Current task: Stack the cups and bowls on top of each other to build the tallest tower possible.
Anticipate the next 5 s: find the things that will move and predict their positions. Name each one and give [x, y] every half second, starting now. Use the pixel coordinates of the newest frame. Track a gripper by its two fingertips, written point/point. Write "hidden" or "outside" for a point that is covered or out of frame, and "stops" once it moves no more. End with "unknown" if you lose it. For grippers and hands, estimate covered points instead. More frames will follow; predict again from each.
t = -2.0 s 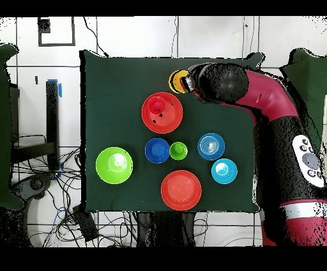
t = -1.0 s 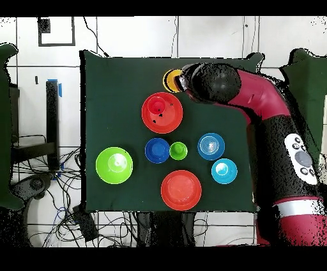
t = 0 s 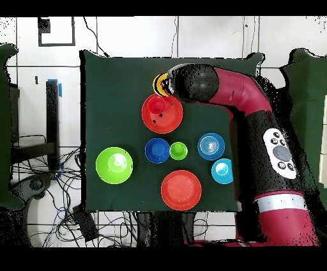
yellow cup: [165, 85] [169, 86] [176, 87] [181, 88] [181, 88] [180, 88] [180, 90] [177, 93] [176, 93] [173, 91] [169, 89]
gripper: [175, 78]/[175, 78] [178, 79]/[178, 79] [187, 80]/[187, 80] [192, 82]/[192, 82] [192, 82]/[192, 82] [191, 82]/[191, 82] [191, 84]/[191, 84] [188, 87]/[188, 87] [186, 88]/[186, 88] [183, 86]/[183, 86] [179, 84]/[179, 84]

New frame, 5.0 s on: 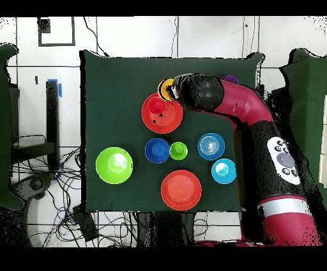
yellow cup: [169, 89] [164, 92] [164, 93] [163, 91] [164, 91] [168, 87] [172, 82] stops
gripper: [179, 84]/[179, 84] [173, 87]/[173, 87] [173, 87]/[173, 87] [172, 86]/[172, 86] [174, 86]/[174, 86] [178, 81]/[178, 81] [182, 76]/[182, 76] stops

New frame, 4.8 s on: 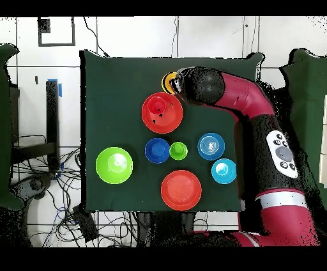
yellow cup: [173, 83] [173, 83] [173, 83] [173, 84] [173, 85] [172, 89] [170, 96] [169, 96] [169, 95] stops
gripper: [183, 77]/[183, 77] [183, 77]/[183, 77] [183, 77]/[183, 77] [183, 78]/[183, 78] [183, 79]/[183, 79] [182, 82]/[182, 82] [179, 90]/[179, 90] [178, 92]/[178, 92] [178, 89]/[178, 89] stops

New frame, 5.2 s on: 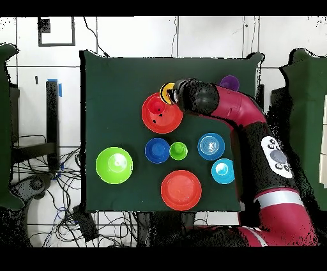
yellow cup: [170, 94] [170, 95] [171, 97] [174, 101] [174, 102] [173, 103] [171, 108] [168, 118] [170, 117] [172, 114] [172, 114]
gripper: [179, 88]/[179, 88] [179, 89]/[179, 89] [180, 92]/[180, 92] [182, 96]/[182, 96] [182, 98]/[182, 98] [181, 100]/[181, 100] [179, 101]/[182, 100] [175, 102]/[184, 98] [173, 101]/[182, 97] [174, 99]/[184, 95] [178, 93]/[188, 88]

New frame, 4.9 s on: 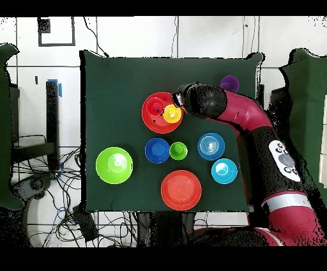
gripper: [177, 95]/[186, 91] [182, 87]/[192, 82] [191, 78]/[201, 73] [194, 74]/[204, 69] [193, 74]/[204, 69] [194, 74]/[204, 69] [201, 64]/[212, 60] [204, 64]/[215, 60] [209, 70]/[220, 65] [213, 71]/[223, 66] [217, 71]/[227, 66]

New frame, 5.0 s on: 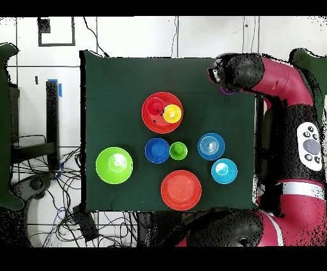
gripper: [217, 71]/[227, 66] [219, 73]/[229, 69] [215, 75]/[225, 71] [213, 76]/[222, 72] [213, 76]/[222, 71] [206, 72]/[216, 68] [204, 70]/[214, 66] [204, 59]/[214, 54] [209, 54]/[219, 49] [230, 52]/[242, 48] [245, 58]/[256, 54]

